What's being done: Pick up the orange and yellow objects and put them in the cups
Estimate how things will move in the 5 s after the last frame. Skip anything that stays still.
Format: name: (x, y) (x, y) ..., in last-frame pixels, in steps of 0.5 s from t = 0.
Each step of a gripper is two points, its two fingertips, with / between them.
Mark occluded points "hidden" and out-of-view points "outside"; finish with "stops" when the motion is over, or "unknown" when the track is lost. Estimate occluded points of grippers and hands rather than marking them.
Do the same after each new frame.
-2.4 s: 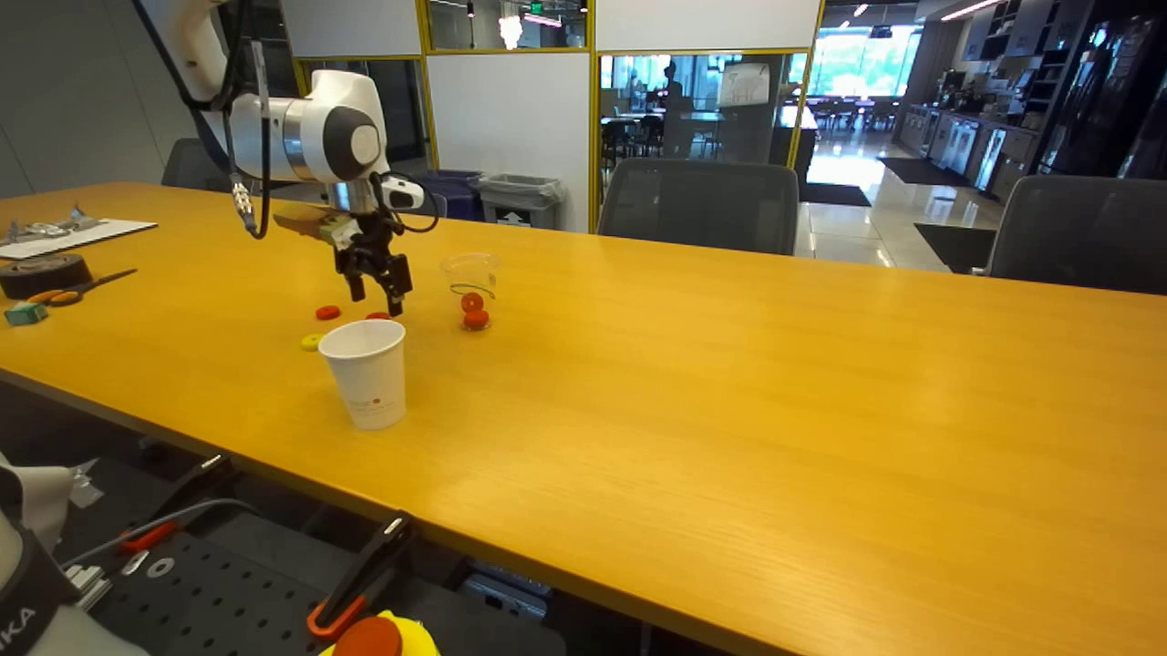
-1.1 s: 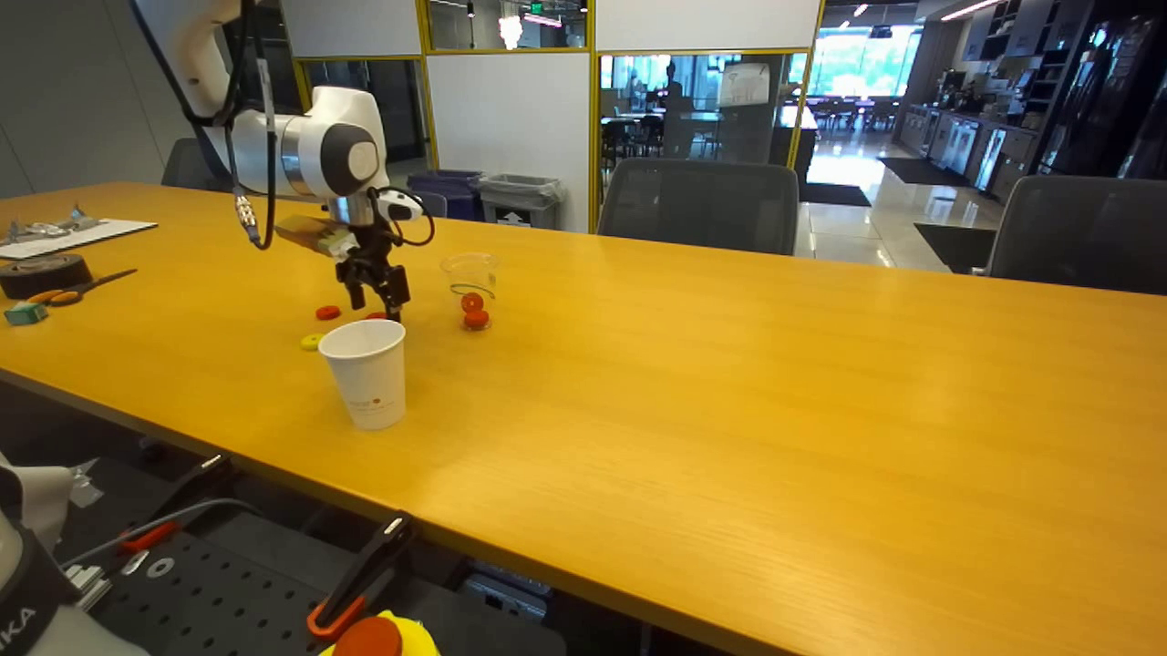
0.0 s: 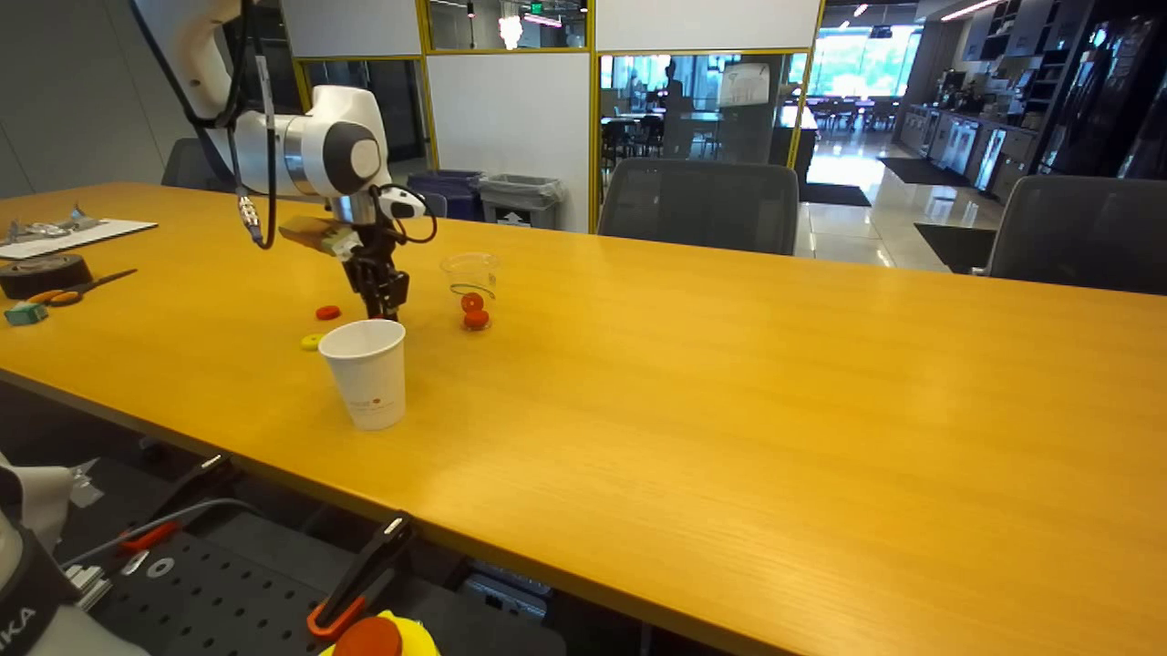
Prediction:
orange round disc: (383, 317) (399, 280) (432, 230) (447, 255) (462, 281) (476, 305) stops
gripper: (391, 324)/(376, 318) (406, 278)/(390, 273) (444, 232)/(428, 228) (482, 242)/(466, 238) (481, 253)/(465, 249) (477, 257)/(449, 250) (469, 246)/(432, 239) (375, 250)/(334, 245) (312, 281)/(267, 278) (322, 296)/(277, 294) (338, 307)/(294, 304)

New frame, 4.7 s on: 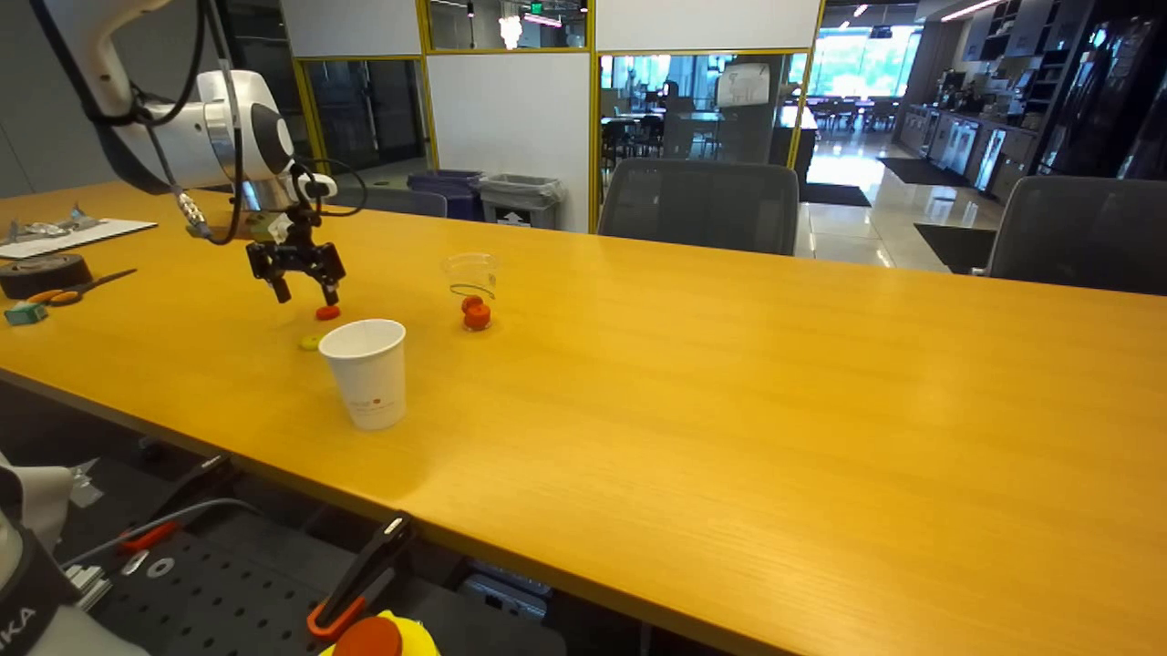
orange round disc: (328, 312) (328, 312) (328, 312) (328, 312) (330, 312) (348, 305) (404, 273) (459, 241) (470, 250) (472, 303) (472, 306)
gripper: (332, 301)/(287, 299) (341, 308)/(297, 305) (350, 310)/(307, 305) (353, 313)/(311, 308) (347, 315)/(323, 312) (357, 311)/(338, 309) (416, 262)/(398, 260) (475, 241)/(457, 240) (484, 253)/(465, 251) (488, 257)/(457, 254) (476, 258)/(435, 254)

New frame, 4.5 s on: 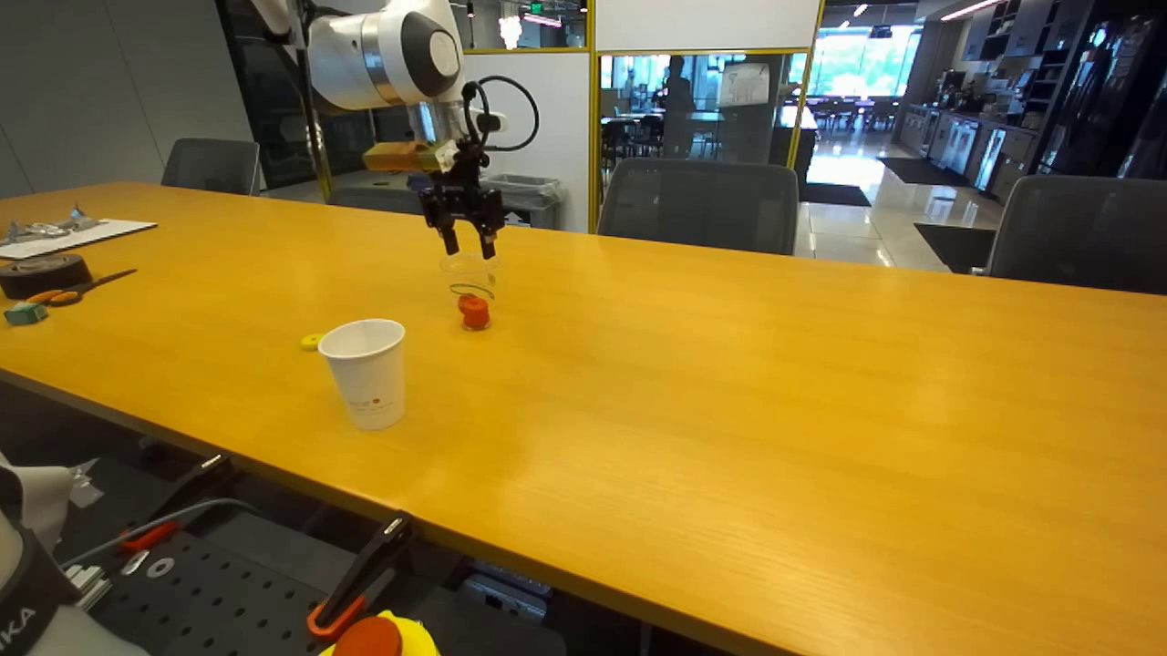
yellow round disc: (314, 343) (314, 343) (314, 343) (314, 343) (314, 343) (314, 343) (314, 343) (314, 343) (315, 343) (324, 341) (364, 326)
gripper: (489, 257)/(456, 254) (473, 259)/(431, 255) (404, 288)/(360, 281) (358, 313)/(317, 299) (351, 335)/(312, 318) (342, 346)/(304, 329) (340, 348)/(302, 333) (336, 351)/(298, 336) (333, 351)/(300, 340) (331, 346)/(313, 340) (378, 331)/(362, 326)

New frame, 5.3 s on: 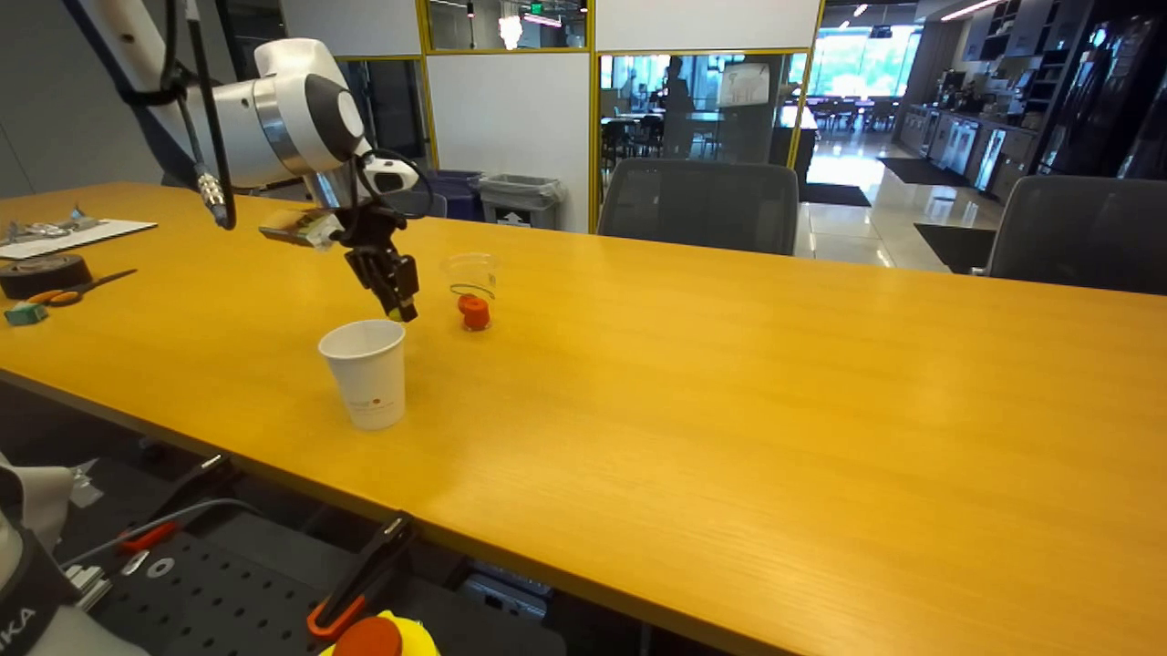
yellow round disc: (397, 313) (416, 301) (404, 303) (389, 306) (378, 316) (368, 323) hidden hidden hidden hidden hidden
gripper: (410, 317)/(395, 313) (432, 305)/(417, 301) (415, 301)/(402, 299) (402, 308)/(390, 305) (390, 316)/(378, 311) (382, 328)/(370, 322) (379, 330)/(362, 322) (383, 321)/(354, 309) (426, 269)/(378, 263) (445, 220)/(368, 223) (465, 173)/(366, 170)

